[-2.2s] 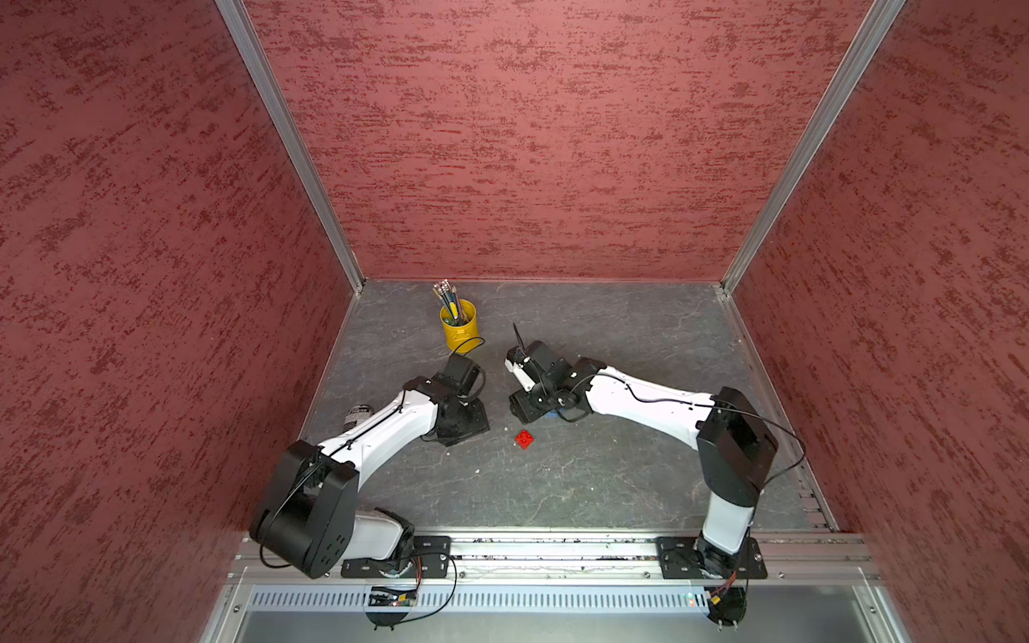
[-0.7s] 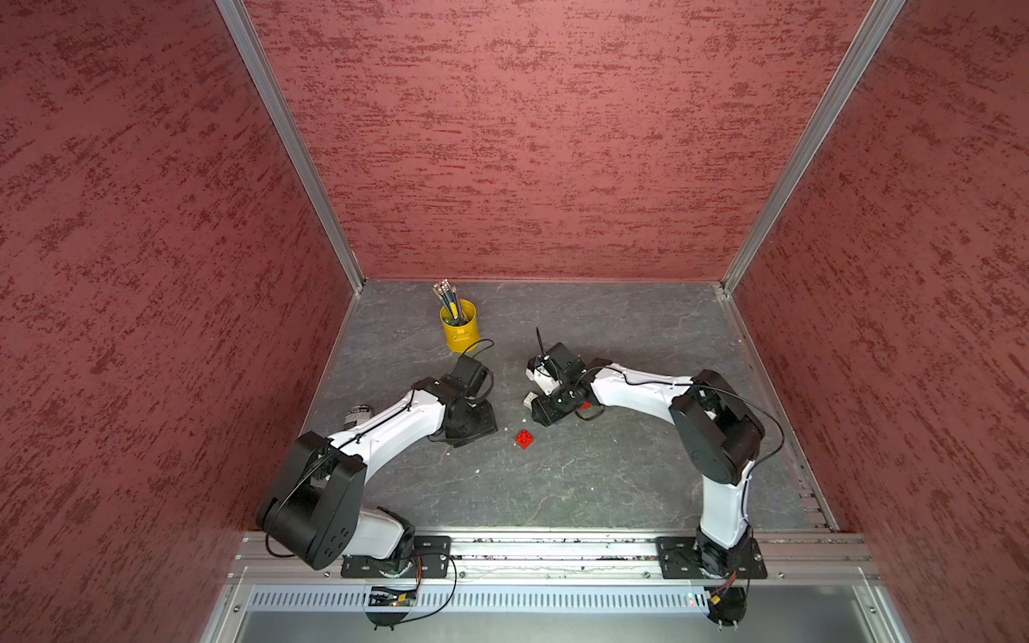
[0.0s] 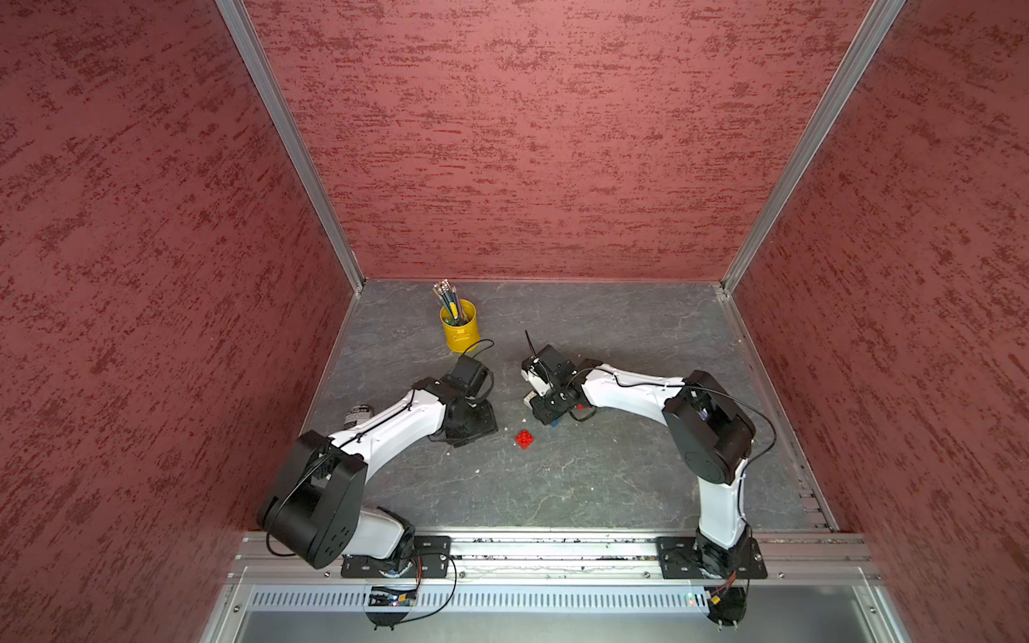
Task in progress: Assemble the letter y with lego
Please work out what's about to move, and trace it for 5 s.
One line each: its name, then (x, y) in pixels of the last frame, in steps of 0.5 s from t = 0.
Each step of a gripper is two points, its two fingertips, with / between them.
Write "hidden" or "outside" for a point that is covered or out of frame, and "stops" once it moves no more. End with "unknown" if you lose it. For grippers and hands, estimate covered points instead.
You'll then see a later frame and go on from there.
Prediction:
blue and white lego piece: (543, 410) (541, 412) (529, 413) (523, 423) (523, 427) stops
robot's left gripper: (474, 438)/(495, 429) (474, 442)/(495, 434) (471, 450)/(491, 440) (471, 452)/(491, 442) stops
robot's right gripper: (535, 415)/(548, 407) (536, 416)/(546, 409) (522, 420)/(532, 412) (515, 434)/(525, 426) stops

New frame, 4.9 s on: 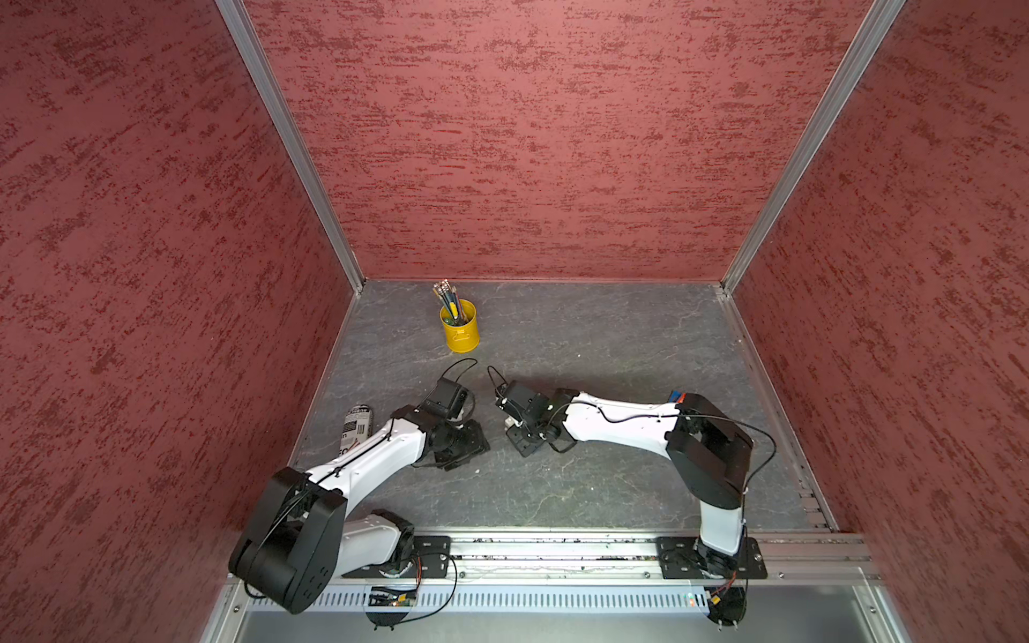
blue and white lego piece: (521, 432) (521, 432) (542, 426) (562, 423) stops
robot's left gripper: (468, 458)/(489, 448) (469, 457)/(489, 446) (473, 450)/(493, 440) (478, 447)/(498, 437) (478, 446)/(499, 437) (487, 435)/(507, 427) (487, 437)/(507, 429) (486, 437)/(507, 430) (480, 439)/(501, 430) (467, 441)/(487, 430) (465, 444)/(485, 433)
robot's right gripper: (518, 441)/(528, 433) (519, 438)/(529, 430) (537, 427)/(547, 420) (562, 429)/(573, 423) (560, 429)/(576, 420) (562, 397)/(584, 389) (572, 398)/(592, 393) (573, 401)/(585, 398) (564, 381)/(575, 378) (521, 397)/(530, 389) (509, 420)/(517, 410)

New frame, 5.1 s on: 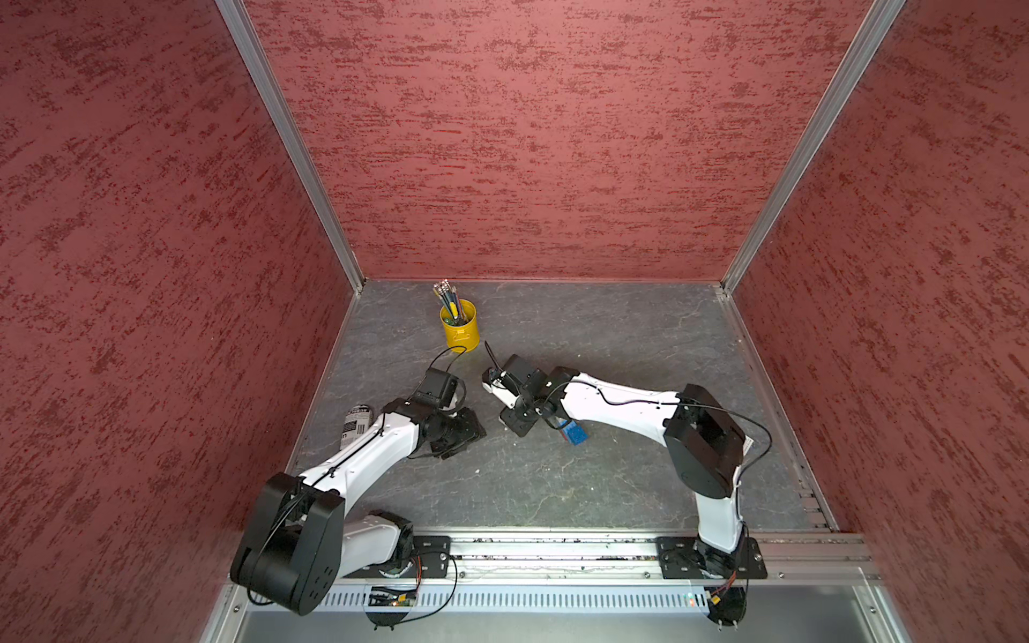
robot's left gripper: (465, 445)/(485, 434) (465, 445)/(485, 434) (466, 445)/(486, 433) (480, 435)/(498, 423) (488, 434)/(500, 421) (493, 433)/(504, 419) stops
robot's right gripper: (508, 421)/(516, 411) (509, 427)/(517, 416) (509, 428)/(520, 412) (519, 410)/(534, 394) (550, 399)/(568, 392) (555, 400)/(573, 394) (558, 399)/(575, 394) (561, 403)/(578, 398) (563, 403)/(578, 398) (563, 408)/(581, 402) (562, 426)/(581, 418)

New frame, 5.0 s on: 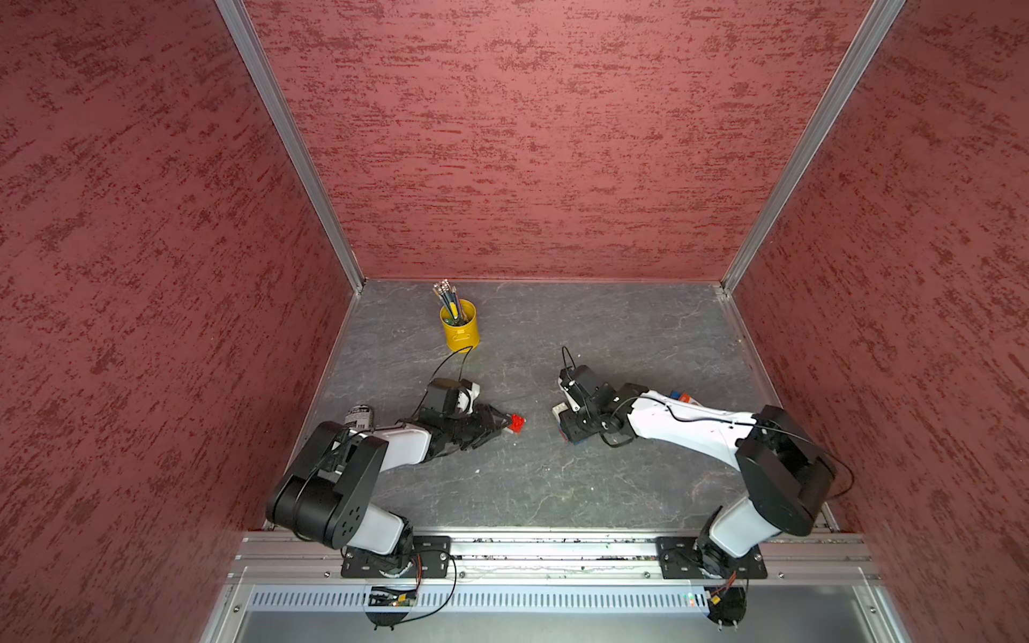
blue and white lego piece: (569, 424) (571, 421) (558, 410) (536, 407) (527, 414) (524, 418) stops
red lego brick: hidden hidden (555, 418) (532, 415) (523, 422) (521, 426) stops
robot's right gripper: (563, 427)/(581, 419) (565, 427)/(576, 422) (552, 416)/(562, 409) (529, 414)/(537, 405) (523, 422)/(530, 411) stops

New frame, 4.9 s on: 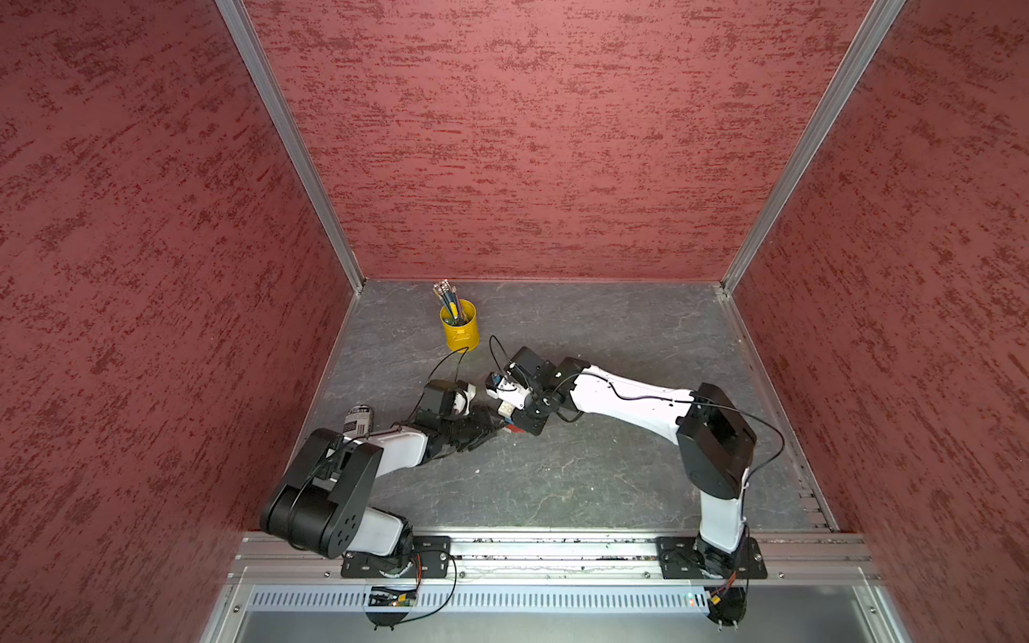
blue and white lego piece: (518, 420) (518, 420) (519, 422) (532, 416) (540, 416) (540, 416) (543, 420) (543, 421) (543, 421) (543, 421) (534, 410)
robot's left gripper: (494, 433)/(507, 422) (482, 438)/(496, 425) (464, 444)/(478, 429) (464, 446)/(478, 430) (465, 446)/(478, 430) (465, 444)/(479, 428) stops
robot's right gripper: (518, 425)/(523, 414) (517, 425)/(523, 414) (516, 428)/(522, 417) (527, 421)/(533, 414) (532, 419)/(538, 415) (532, 421)/(537, 417) (534, 422)/(540, 418) (540, 417)/(549, 414) (558, 422)/(569, 419) (553, 439)/(560, 439) (549, 420)/(556, 419)

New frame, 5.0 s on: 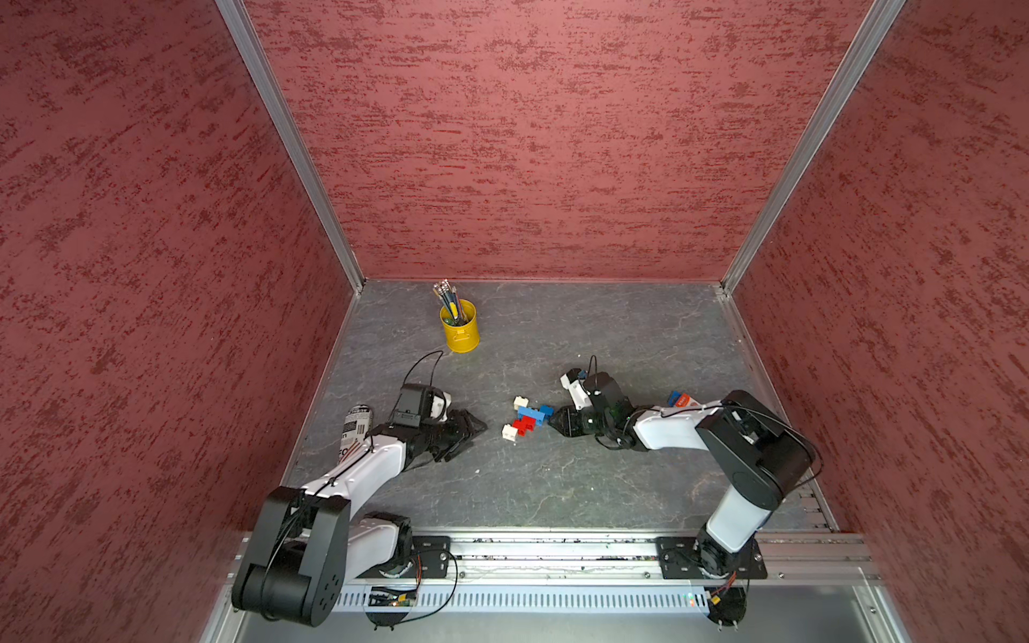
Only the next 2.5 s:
robot's left gripper: (472, 442)/(486, 428) (470, 443)/(485, 428) (461, 413)/(487, 392) (414, 370)/(451, 362) (398, 371)/(435, 366) (402, 359)/(439, 356)
robot's right gripper: (549, 420)/(556, 419) (547, 415)/(557, 414) (561, 383)/(591, 379) (635, 343)/(677, 348) (676, 360)/(718, 370) (681, 353)/(721, 362)

